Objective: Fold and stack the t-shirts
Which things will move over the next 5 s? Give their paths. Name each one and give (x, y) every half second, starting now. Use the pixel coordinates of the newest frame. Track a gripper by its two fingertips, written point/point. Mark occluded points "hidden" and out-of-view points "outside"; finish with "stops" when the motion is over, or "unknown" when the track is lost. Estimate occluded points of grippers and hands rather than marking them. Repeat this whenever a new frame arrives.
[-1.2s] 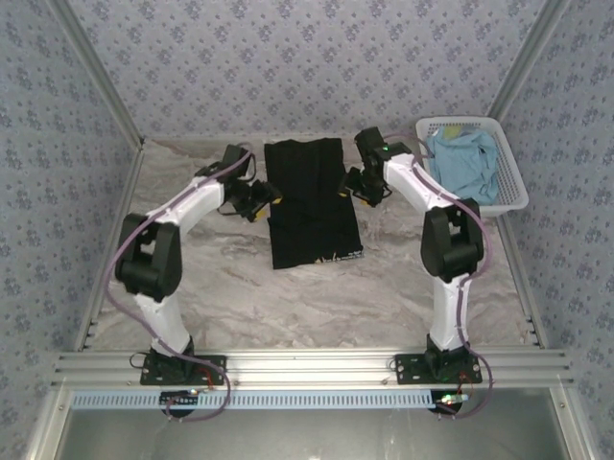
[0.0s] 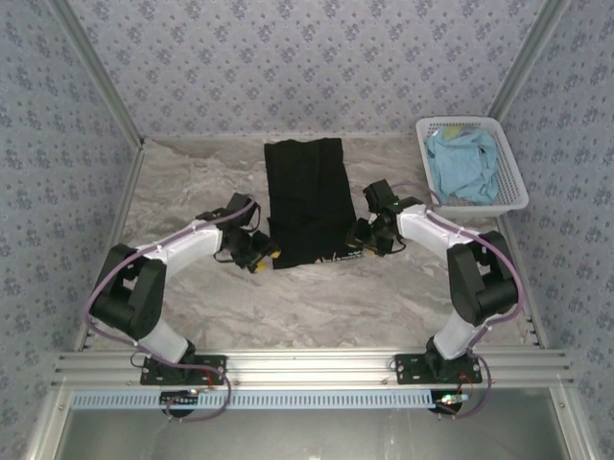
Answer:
black floral t-shirt: (312, 203) (312, 203) (312, 203) (316, 211) (320, 218) (321, 221) (321, 221) (321, 221) (321, 221) (321, 215) (319, 212)
robot's left gripper: (265, 265)/(275, 256) (271, 272)/(281, 261) (281, 269)/(293, 257) (270, 281)/(282, 268) (269, 289)/(275, 283) (280, 280)/(289, 271) (279, 286)/(289, 276) (275, 289)/(288, 278) (283, 280)/(285, 278) (278, 256)/(278, 256) (275, 249)/(275, 249)
robot's right gripper: (352, 244)/(367, 250) (355, 256)/(367, 260) (353, 252)/(354, 252) (356, 267)/(357, 268) (359, 283)/(359, 283) (359, 282)/(359, 283) (359, 282)/(359, 283) (358, 283)/(359, 283) (358, 283)/(359, 284) (359, 266)/(360, 267) (361, 248)/(362, 248)

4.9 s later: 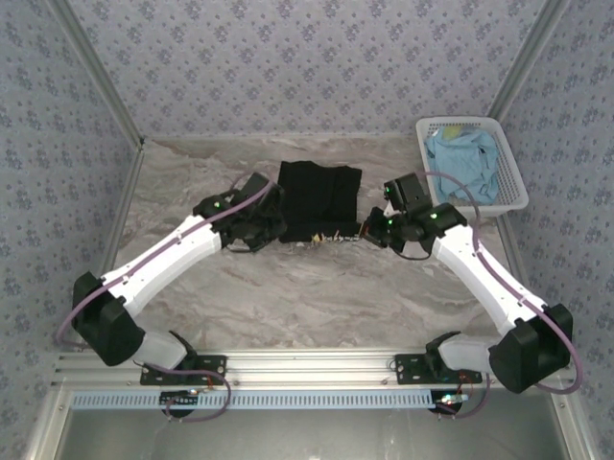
black floral t-shirt: (319, 203) (319, 248) (319, 253) (318, 244) (316, 235) (316, 228) (315, 227) (302, 216) (245, 186) (199, 163) (199, 163)
robot's left gripper: (277, 232)/(277, 232) (276, 302)/(276, 302) (280, 289)/(280, 289) (280, 227)/(280, 227) (275, 201)/(286, 189) (287, 260)/(300, 246) (311, 274)/(317, 256) (310, 246)/(311, 243) (235, 211)/(235, 210) (206, 192)/(204, 182) (214, 183)/(225, 154)
robot's right gripper: (363, 235)/(364, 235) (363, 304)/(364, 305) (369, 294)/(369, 294) (366, 228)/(367, 228) (350, 195)/(362, 204) (365, 203)/(382, 214) (372, 244)/(387, 257) (376, 251)/(390, 263) (371, 254)/(386, 266) (360, 247)/(375, 258) (373, 203)/(397, 224)

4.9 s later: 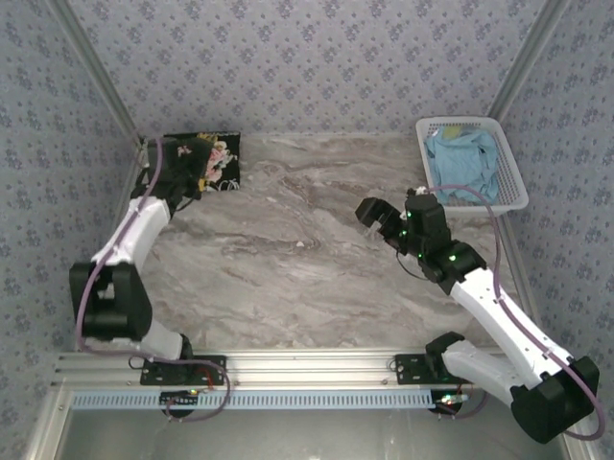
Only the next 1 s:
robot's left gripper: (202, 180)/(209, 149) (175, 218)/(204, 197) (150, 242)/(183, 229)
robot's right gripper: (361, 208)/(385, 227) (404, 201)/(437, 219) (415, 216)/(449, 225)

